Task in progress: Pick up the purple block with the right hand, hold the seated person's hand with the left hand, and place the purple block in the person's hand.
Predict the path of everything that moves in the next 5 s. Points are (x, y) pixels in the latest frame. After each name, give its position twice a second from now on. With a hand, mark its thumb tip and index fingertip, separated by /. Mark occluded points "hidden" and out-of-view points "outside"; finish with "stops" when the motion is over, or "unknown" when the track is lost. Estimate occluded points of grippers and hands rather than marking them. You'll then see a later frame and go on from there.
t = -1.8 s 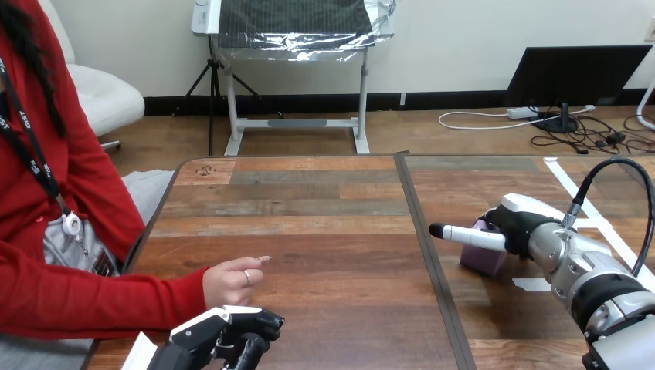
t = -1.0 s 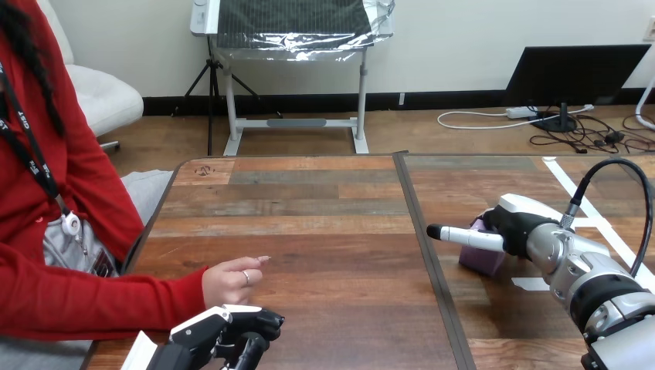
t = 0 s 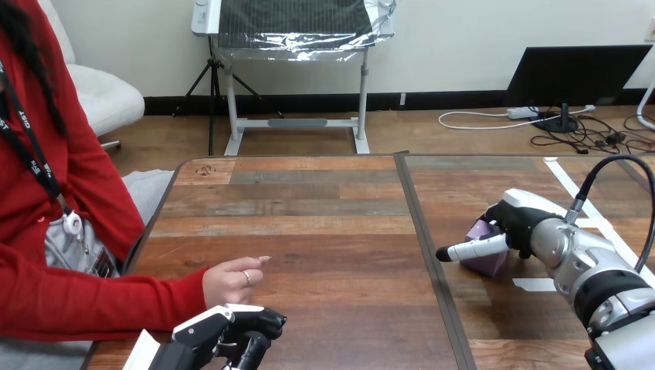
purple block: (484, 248) (484, 248) (484, 248) (484, 248) (485, 248) (488, 251) (488, 252) (491, 254) stops
left robot hand: (258, 337)/(283, 320) (256, 334)/(281, 317) (254, 331)/(280, 313) (254, 332)/(279, 315) (255, 330)/(279, 313) (256, 327)/(280, 310) (256, 326)/(280, 309) (256, 325)/(280, 308) (255, 324)/(279, 308) (253, 323)/(276, 306) (252, 322)/(274, 306)
right robot hand: (438, 254)/(479, 219) (444, 261)/(478, 218) (450, 268)/(476, 218) (455, 274)/(475, 221) (461, 278)/(478, 222) (462, 277)/(477, 226) (463, 272)/(473, 231) (463, 268)/(473, 234) stops

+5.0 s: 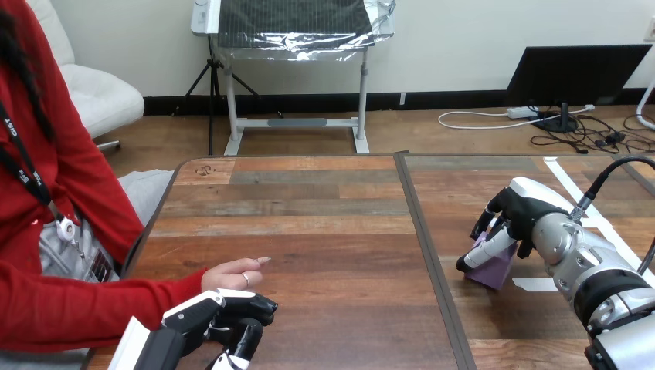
left robot hand: (252, 322)/(274, 306) (251, 322)/(273, 305) (250, 321)/(273, 305) (250, 321)/(272, 305) (250, 321)/(272, 304) (250, 319)/(272, 303) (253, 320)/(273, 302) (256, 322)/(275, 301) (260, 324)/(276, 300) (265, 328)/(275, 299) (264, 331)/(268, 297)
right robot hand: (460, 265)/(472, 236) (461, 266)/(473, 236) (460, 269)/(471, 236) (458, 269)/(471, 235) (457, 269)/(472, 234) (459, 270)/(474, 234) (461, 267)/(475, 230) (462, 263)/(476, 226) (464, 261)/(476, 223) (468, 263)/(477, 226) (470, 265)/(477, 229)

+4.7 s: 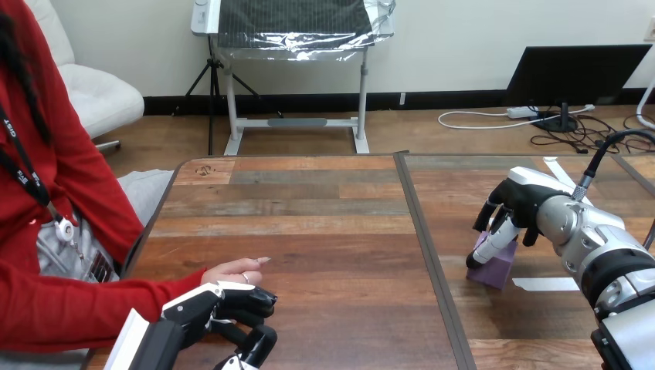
left robot hand: (267, 330)/(274, 298) (261, 332)/(264, 297) (255, 335)/(254, 295) (251, 336)/(246, 293) (251, 337)/(246, 293) (252, 337)/(246, 292) (251, 337)/(246, 292) (251, 337)/(246, 292) (249, 337)/(244, 292) stops
right robot hand: (470, 264)/(477, 228) (470, 266)/(477, 229) (471, 267)/(478, 230) (471, 269)/(478, 231) (473, 273)/(478, 234) (476, 277)/(479, 235) (478, 279)/(479, 235) (479, 279)/(479, 235) (478, 277)/(478, 237) (476, 273)/(479, 236) (475, 270)/(481, 234)

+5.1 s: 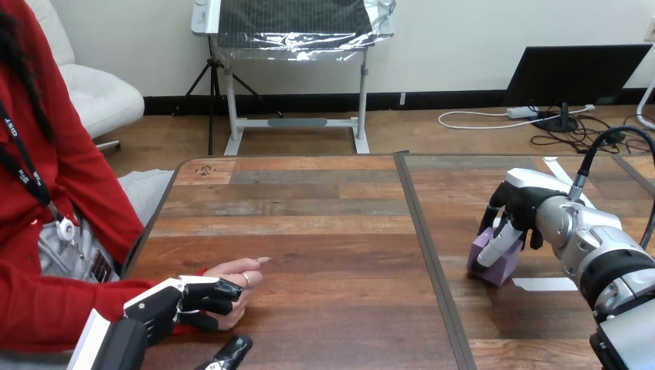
purple block: (495, 256) (491, 253) (486, 251) (482, 249) (474, 243) (469, 239) (467, 236) (467, 233) (462, 229) (456, 226) (453, 224)
left robot hand: (246, 339)/(241, 290) (237, 329)/(231, 280) (229, 319)/(221, 271) (220, 309)/(212, 261) (206, 282)/(195, 228) (200, 266)/(186, 205) (205, 270)/(187, 196) (211, 279)/(191, 190) (216, 288)/(201, 196) (218, 296)/(214, 210) (220, 307)/(218, 222)
right robot hand: (475, 269)/(481, 234) (472, 267)/(477, 231) (469, 265)/(472, 228) (466, 263)/(468, 225) (457, 255)/(460, 218) (453, 251)/(455, 214) (453, 248)/(455, 211) (453, 245)/(455, 209) (450, 242)/(451, 205) (444, 239)/(444, 201) (441, 237)/(441, 199)
human hand: (268, 260)/(260, 277) (268, 260)/(260, 277) (268, 260)/(260, 277) (268, 260)/(260, 277) (269, 260)/(261, 278) (271, 261)/(263, 279) (273, 263)/(264, 280) (275, 265)/(266, 282) (278, 267)/(267, 283) stops

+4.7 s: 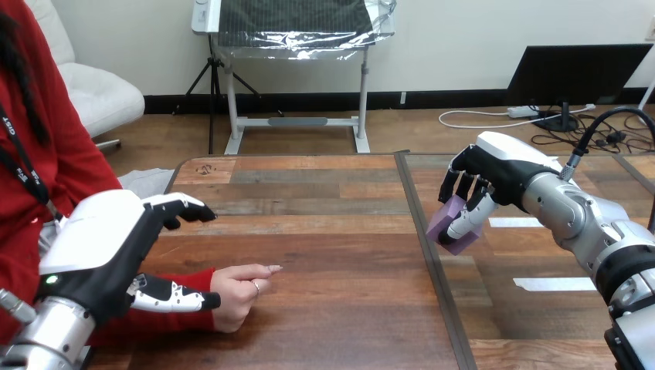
left robot hand: (218, 301)/(215, 216) (222, 311)/(220, 226) (219, 323)/(219, 237) (211, 336)/(215, 249) (204, 349)/(210, 262) (205, 351)/(213, 262) (205, 350)/(215, 262) (205, 347)/(211, 262) (206, 344)/(207, 262) (207, 341)/(203, 262) (207, 338)/(201, 264)
human hand: (280, 268)/(269, 285) (281, 269)/(269, 285) (284, 270)/(271, 287) (287, 273)/(274, 289) (291, 276)/(276, 291) (293, 279)/(279, 293) stops

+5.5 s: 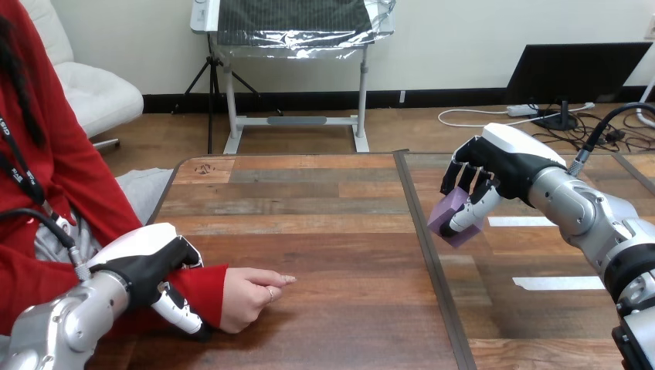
purple block: (454, 218) (454, 218) (453, 217) (453, 217) (452, 217) (450, 217) (448, 217) (435, 213) (421, 208) (409, 203) (396, 198)
left robot hand: (208, 335)/(200, 266) (208, 337)/(198, 270) (208, 339)/(198, 271) (213, 320)/(199, 252) (217, 313)/(202, 246) (221, 307)/(205, 239) (225, 301)/(209, 232) (229, 293)/(212, 226) (233, 286)/(214, 221) (243, 280)/(224, 215) (255, 274)/(235, 210)
right robot hand: (443, 231)/(444, 192) (443, 231)/(444, 192) (443, 230)/(443, 191) (442, 229)/(442, 191) (440, 229)/(440, 191) (439, 230)/(439, 191) (437, 230)/(437, 191) (424, 227)/(423, 187) (411, 223)/(409, 183) (399, 219)/(396, 177) (387, 215)/(383, 172)
human hand: (295, 279)/(280, 292) (293, 274)/(281, 290) (293, 271)/(288, 293) (295, 242)/(326, 279) (298, 234)/(333, 280) (302, 227)/(339, 280) (305, 219)/(345, 281) (306, 211)/(347, 272) (308, 204)/(350, 263) (316, 197)/(359, 258) (325, 190)/(369, 252)

